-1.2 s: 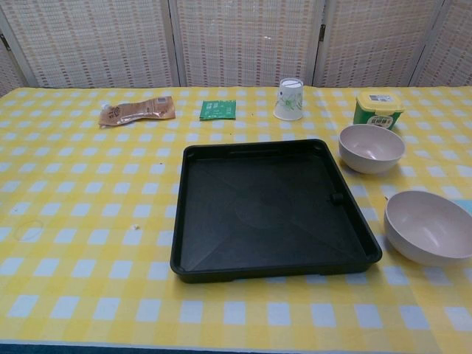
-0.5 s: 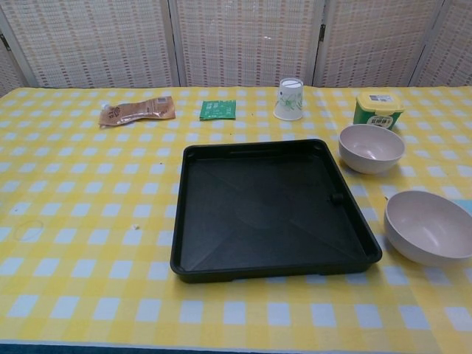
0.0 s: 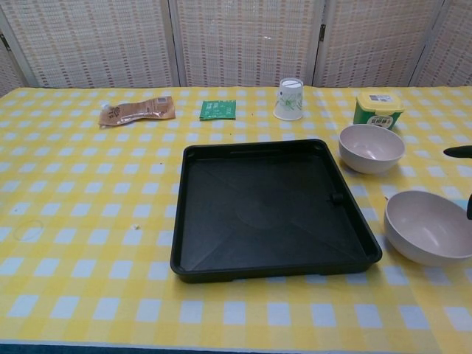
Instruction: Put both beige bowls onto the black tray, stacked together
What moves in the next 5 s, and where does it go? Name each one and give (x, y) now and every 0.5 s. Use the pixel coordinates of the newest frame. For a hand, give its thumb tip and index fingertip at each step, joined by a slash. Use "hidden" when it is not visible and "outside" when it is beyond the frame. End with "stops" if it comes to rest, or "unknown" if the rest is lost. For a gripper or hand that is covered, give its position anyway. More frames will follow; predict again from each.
beige bowl: (431, 228) (431, 228) (431, 228) (431, 228) (425, 195) (349, 174) (280, 183) (267, 187) stops
five-fingered robot hand: (471, 243)/(470, 218) (471, 251)/(471, 227) (471, 258)/(468, 239) (468, 261)/(459, 249) (460, 229)/(457, 221) (379, 200)/(375, 192) (307, 205)/(296, 198) (327, 184)/(294, 146) (402, 159)/(376, 131) (415, 158)/(396, 141) (400, 160)/(389, 147)

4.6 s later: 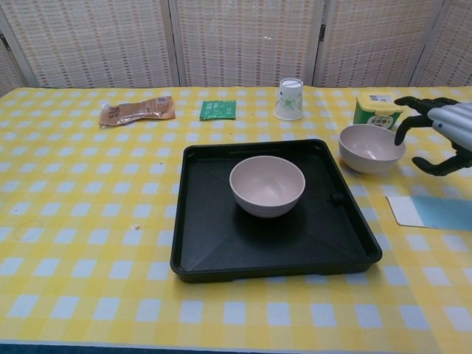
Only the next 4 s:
beige bowl: (372, 148) (367, 148) (360, 143) (336, 127) (276, 147) (262, 165) (264, 175) (266, 178) (266, 178)
five-fingered robot hand: (414, 159)/(397, 144) (397, 161)/(387, 148) (381, 157)/(377, 147) (360, 144)/(357, 133) (307, 164)/(302, 155) (289, 184)/(284, 175) (293, 193)/(288, 185) (312, 193)/(289, 165) outside

